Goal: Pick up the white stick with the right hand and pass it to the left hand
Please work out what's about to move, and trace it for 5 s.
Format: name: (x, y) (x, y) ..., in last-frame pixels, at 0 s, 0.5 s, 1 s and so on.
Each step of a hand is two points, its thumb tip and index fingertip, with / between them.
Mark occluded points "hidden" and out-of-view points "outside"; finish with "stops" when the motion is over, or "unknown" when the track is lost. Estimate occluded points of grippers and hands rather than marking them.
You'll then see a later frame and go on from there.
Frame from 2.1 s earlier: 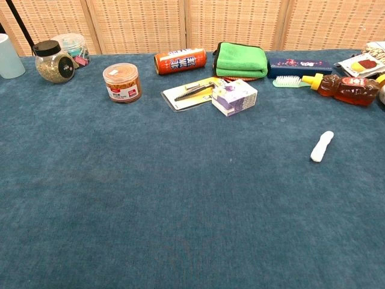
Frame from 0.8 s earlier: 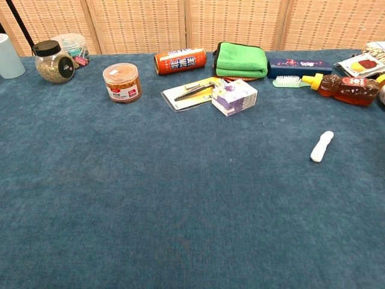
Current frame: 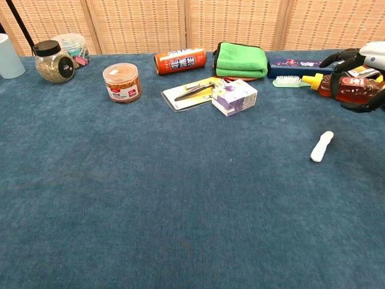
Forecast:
white stick: (322, 146) (322, 146) (322, 146) (322, 146) (320, 147) (316, 146) (318, 148) (320, 139) (313, 121) (300, 108) (280, 110)
left robot hand: outside outside outside outside outside outside outside outside outside (73, 106)/(98, 73) (117, 113)/(136, 85)
right robot hand: (342, 105)/(334, 97) (333, 123)/(325, 115) (332, 134)/(324, 127) (333, 138)/(325, 132) (330, 139)/(322, 133) (324, 139)/(318, 136) (325, 143)/(321, 139) (329, 136)/(327, 130) (323, 120)/(322, 113) (309, 110)/(311, 102) (290, 113)/(294, 106)

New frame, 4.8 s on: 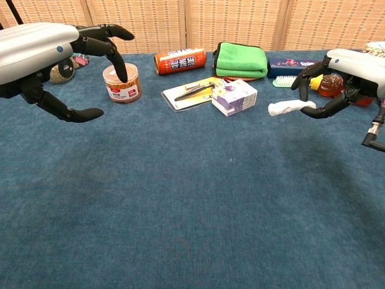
white stick: (291, 107) (267, 114) (250, 113) (239, 114) (228, 116) (228, 117) (228, 118) (227, 118) (227, 116) stops
left robot hand: (102, 112)/(125, 81) (134, 114)/(149, 91) (161, 117)/(174, 96) (187, 122)/(200, 101) (208, 125)/(220, 104) (213, 126)/(222, 108) (216, 126)/(222, 110) (217, 125)/(220, 111) (217, 122)/(219, 110) (216, 120)/(217, 109) (213, 118)/(214, 108)
right robot hand: (301, 109)/(304, 101) (278, 119)/(282, 111) (262, 118)/(266, 111) (251, 121)/(256, 114) (240, 123)/(247, 117) (240, 124)/(247, 117) (240, 124)/(247, 118) (240, 125)/(249, 119) (240, 125)/(253, 120) (241, 125)/(254, 120) (243, 124)/(257, 120)

